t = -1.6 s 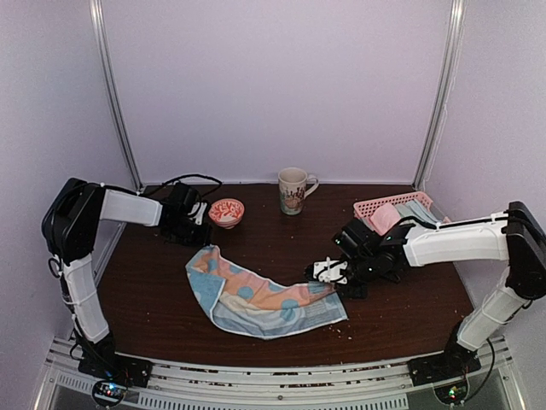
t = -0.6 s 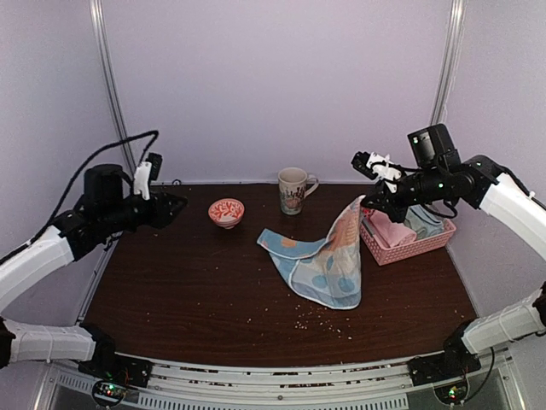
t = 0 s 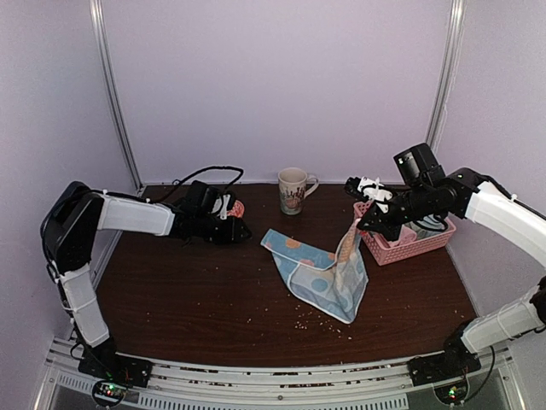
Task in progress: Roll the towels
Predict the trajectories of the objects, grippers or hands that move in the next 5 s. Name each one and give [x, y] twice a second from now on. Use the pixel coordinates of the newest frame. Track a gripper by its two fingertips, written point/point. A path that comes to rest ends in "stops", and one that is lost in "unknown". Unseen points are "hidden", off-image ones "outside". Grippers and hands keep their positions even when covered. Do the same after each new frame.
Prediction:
blue polka-dot towel: [324, 272] [324, 274] [324, 275] [301, 243] [273, 218] [258, 281] [254, 286] [254, 286] [254, 288] [255, 293] [256, 296]
robot's left gripper: [239, 237]/[251, 235] [260, 237]/[268, 235] [270, 241]/[271, 241] [229, 170]/[229, 170] [166, 191]/[166, 190] [176, 227]/[178, 226] [171, 231]/[181, 228] [173, 279]/[178, 277] [175, 301]/[180, 299] [165, 321]/[170, 319] [158, 258]/[179, 255]
robot's right gripper: [358, 226]/[359, 224] [356, 226]/[357, 225] [355, 230]/[355, 228] [366, 186]/[367, 185] [382, 186]/[382, 184] [344, 223]/[347, 219] [340, 224]/[348, 216] [335, 299]/[336, 289] [343, 319]/[343, 311] [350, 317]/[350, 309] [351, 300]/[351, 287]

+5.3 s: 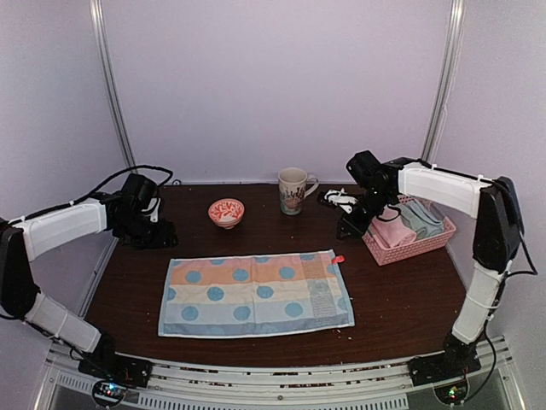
blue polka-dot towel: [256, 296] [256, 296] [256, 296] [261, 290] [264, 288] [264, 288] [264, 288] [264, 288] [264, 288] [262, 284] [256, 269]
robot's left gripper: [155, 244]/[177, 242] [155, 240]/[174, 235] [155, 249]/[173, 243] [161, 250]/[175, 247] [172, 258]/[179, 256] [178, 259]/[184, 257] [178, 259]/[187, 259] [170, 258]/[179, 259] [171, 260]/[180, 261] [177, 259]/[177, 259] [171, 230]/[172, 230]
robot's right gripper: [337, 239]/[342, 232] [328, 252]/[335, 246] [328, 255]/[333, 251] [333, 241]/[334, 240] [331, 235]/[332, 235] [331, 236]/[331, 235] [331, 236]/[331, 236] [330, 236]/[331, 236] [330, 236]/[330, 235] [329, 232]/[330, 232] [329, 218]/[329, 218]

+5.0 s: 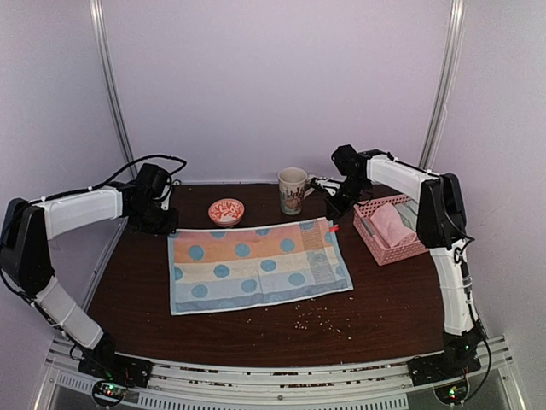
blue polka-dot towel: [256, 267] [258, 264] [259, 278] [260, 282] [262, 290] [266, 298] [271, 303] [275, 307] stops
robot's left gripper: [171, 229]/[171, 229] [169, 232]/[169, 232] [168, 259]/[168, 259] [169, 273]/[170, 273] [172, 294]/[172, 294] [179, 306]/[179, 306] [183, 305]/[184, 305] [186, 313]/[192, 314] [199, 286]/[203, 287] [198, 301]/[199, 301] [194, 306]/[195, 306]
robot's right gripper: [329, 217]/[330, 217] [336, 216]/[336, 215] [343, 246]/[343, 246] [344, 256]/[344, 256] [352, 281]/[352, 280] [356, 286]/[356, 285] [360, 280]/[360, 280] [369, 284]/[370, 273] [353, 255]/[355, 244] [338, 249]/[353, 225] [349, 263]/[350, 261]

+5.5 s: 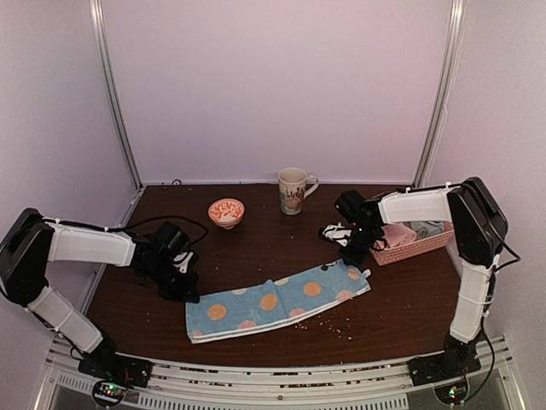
blue polka-dot towel: [276, 304] [257, 283] [257, 283] [257, 283] [257, 283] [264, 276] [265, 270] [257, 274] [245, 283] [235, 290] [235, 291]
robot's left gripper: [196, 300]/[197, 300] [179, 287]/[180, 287] [176, 249]/[183, 251] [175, 252]/[181, 254] [175, 253]/[181, 254] [176, 253]/[181, 255] [177, 255]/[182, 257] [176, 260]/[181, 261] [176, 278]/[179, 278] [178, 304]/[178, 304] [184, 308]/[185, 307]
robot's right gripper: [346, 262]/[347, 261] [320, 234]/[324, 230] [328, 236]/[334, 231] [332, 249]/[340, 242] [331, 250]/[335, 247] [336, 240]/[337, 240] [325, 221]/[325, 221] [283, 245]/[284, 245] [245, 264]/[245, 264] [223, 280]/[224, 280] [215, 284]/[215, 284]

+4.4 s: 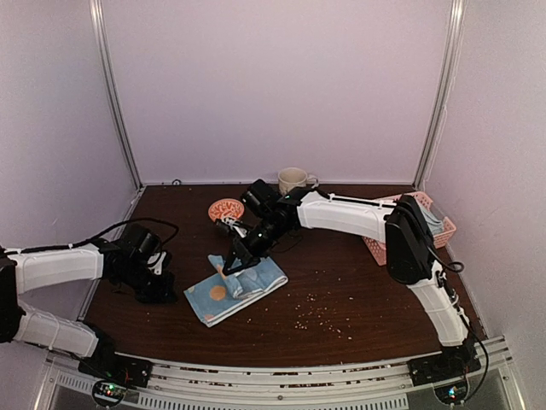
blue polka-dot towel: [235, 290] [235, 291] [233, 291] [232, 291] [233, 291] [233, 291] [233, 291] [243, 285] [258, 291] [258, 291] [263, 283]
robot's left gripper: [177, 300]/[177, 300] [184, 306]/[184, 306] [186, 310]/[186, 310] [190, 306]/[191, 306] [185, 307]/[186, 307] [193, 273]/[193, 273] [204, 294]/[205, 294] [192, 303]/[193, 303] [215, 257]/[216, 257] [229, 268]/[229, 268] [255, 245]/[256, 245]
robot's right gripper: [225, 273]/[226, 273] [216, 283]/[216, 283] [210, 288]/[211, 287] [207, 295]/[208, 295] [196, 294]/[203, 294] [227, 254]/[232, 250] [250, 258]/[253, 255] [265, 259]/[268, 257] [295, 286]/[298, 283] [310, 263]/[312, 259] [316, 259]/[319, 254]

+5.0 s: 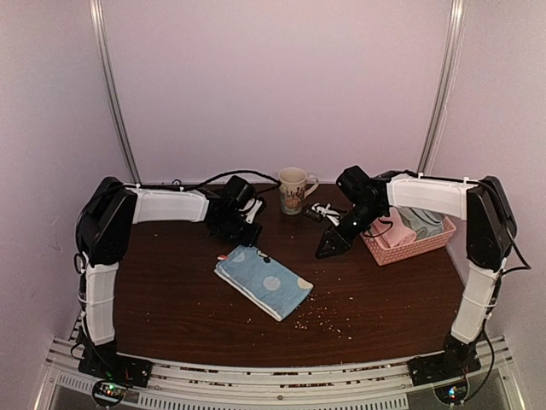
robot's left gripper: [256, 242]/[257, 242] [253, 246]/[255, 247] [247, 276]/[248, 276] [243, 248]/[243, 249] [249, 252]/[249, 252] [274, 254]/[274, 254] [260, 208]/[268, 216] [240, 223]/[251, 234] [228, 262]/[242, 279] [224, 268]/[236, 281] [232, 277]/[244, 293]
robot's right gripper: [317, 257]/[319, 252] [324, 203]/[339, 187] [315, 228]/[326, 214] [316, 233]/[325, 220] [318, 237]/[326, 225] [319, 236]/[327, 223] [328, 238]/[334, 223] [317, 265]/[317, 247] [301, 314]/[296, 295] [294, 316]/[289, 299] [290, 307]/[289, 303]

